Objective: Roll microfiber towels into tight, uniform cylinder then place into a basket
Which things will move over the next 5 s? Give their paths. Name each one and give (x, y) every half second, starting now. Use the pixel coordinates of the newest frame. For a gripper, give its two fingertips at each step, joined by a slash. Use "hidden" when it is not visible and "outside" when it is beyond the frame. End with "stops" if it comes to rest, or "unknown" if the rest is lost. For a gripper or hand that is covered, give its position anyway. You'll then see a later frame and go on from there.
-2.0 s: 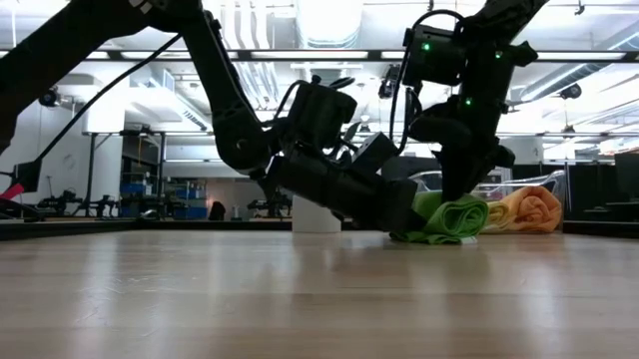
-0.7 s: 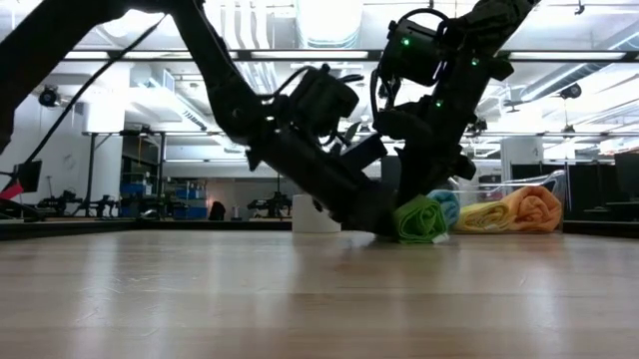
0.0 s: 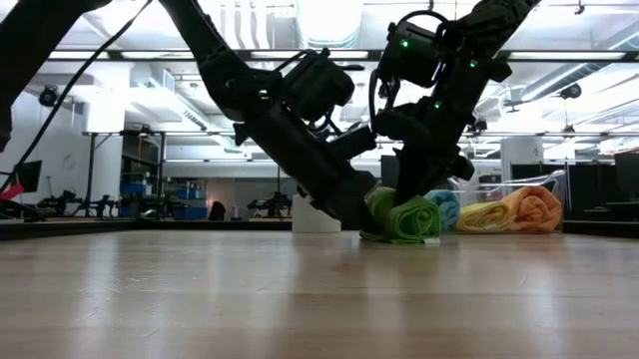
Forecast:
green microfiber towel: (402, 217) (398, 216) (399, 216) (397, 216) (395, 216) (394, 216) (392, 216) (381, 220) (387, 219) stops
robot's left gripper: (379, 230)/(379, 230) (358, 233)/(358, 233) (365, 221)/(365, 221) (368, 237)/(368, 237) (344, 225)/(344, 225) (370, 211)/(370, 211) (383, 232)/(383, 232) (381, 236)/(381, 236) (396, 238)/(396, 238) (373, 235)/(373, 235) (364, 237)/(364, 237)
robot's right gripper: (399, 208)/(400, 208) (399, 208)/(399, 208) (397, 207)/(398, 207) (391, 204)/(391, 204) (401, 208)/(401, 208) (402, 209)/(403, 209) (394, 206)/(395, 206) (374, 217)/(374, 217) (383, 215)/(384, 215) stops

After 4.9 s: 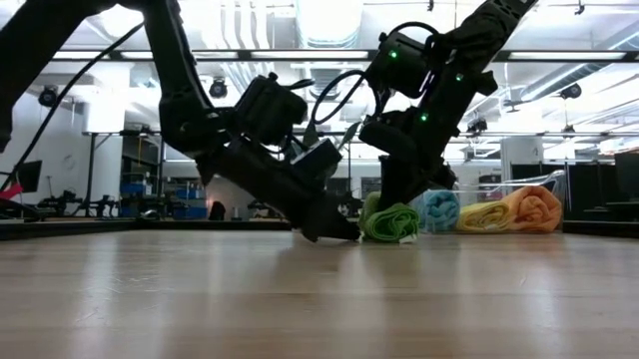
robot's left gripper: (358, 237)/(358, 237) (385, 243)/(385, 243) (358, 243)/(358, 243) (350, 166)/(350, 166) (378, 178)/(378, 178) (382, 201)/(382, 201) (367, 237)/(367, 237) (367, 237)/(367, 237) (368, 237)/(368, 237) (367, 237)/(367, 237) (361, 238)/(361, 238)
robot's right gripper: (383, 215)/(383, 215) (381, 215)/(382, 215) (379, 213)/(380, 214) (374, 212)/(384, 215) (374, 221)/(388, 225) (377, 230)/(391, 232) (377, 218)/(390, 221) (394, 195)/(411, 201) (373, 214)/(391, 228) (375, 216)/(395, 231) (407, 187)/(427, 199)

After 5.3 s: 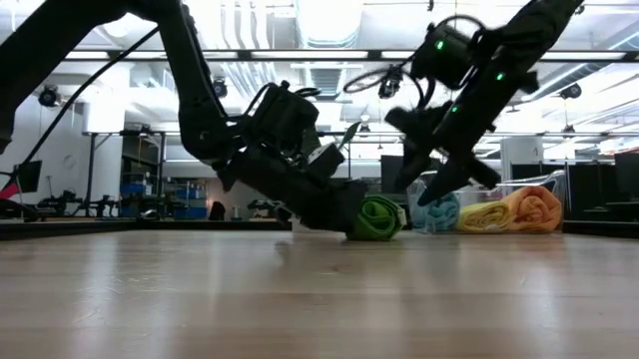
green microfiber towel: (373, 218) (372, 220) (378, 220) (396, 216) (439, 149) (473, 159) (470, 192) (468, 197) stops
robot's left gripper: (361, 237)/(361, 237) (362, 238)/(362, 238) (361, 238)/(361, 238) (348, 193)/(348, 193) (316, 156)/(316, 156) (319, 154)/(319, 154) (319, 154)/(319, 154) (319, 155)/(319, 155) (319, 156)/(319, 156) stops
robot's right gripper: (398, 191)/(419, 202) (381, 223)/(403, 236) (368, 227)/(387, 239) (391, 229)/(393, 229) (425, 148)/(426, 149) (481, 156)/(483, 156) (466, 197)/(467, 197) (462, 190)/(474, 188) (457, 152)/(475, 152) (454, 185)/(454, 185) (452, 176)/(452, 176)

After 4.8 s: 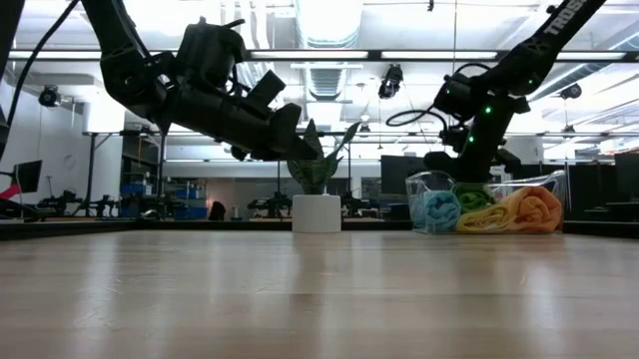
robot's left gripper: (318, 156)/(318, 156) (281, 134)/(281, 134) (200, 116)/(200, 116) (177, 116)/(177, 116) (178, 132)/(178, 132) (178, 156)/(178, 156) (188, 124)/(188, 124) (176, 119)/(176, 119) (175, 114)/(175, 114) (175, 109)/(175, 109) (158, 98)/(158, 98)
robot's right gripper: (457, 198)/(457, 198) (449, 127)/(449, 127) (475, 90)/(475, 90) (487, 90)/(487, 90) (509, 68)/(508, 68) (504, 113)/(504, 113) (504, 122)/(504, 122) (508, 76)/(508, 76) (507, 61)/(507, 61) (505, 69)/(505, 69) (505, 69)/(505, 69)

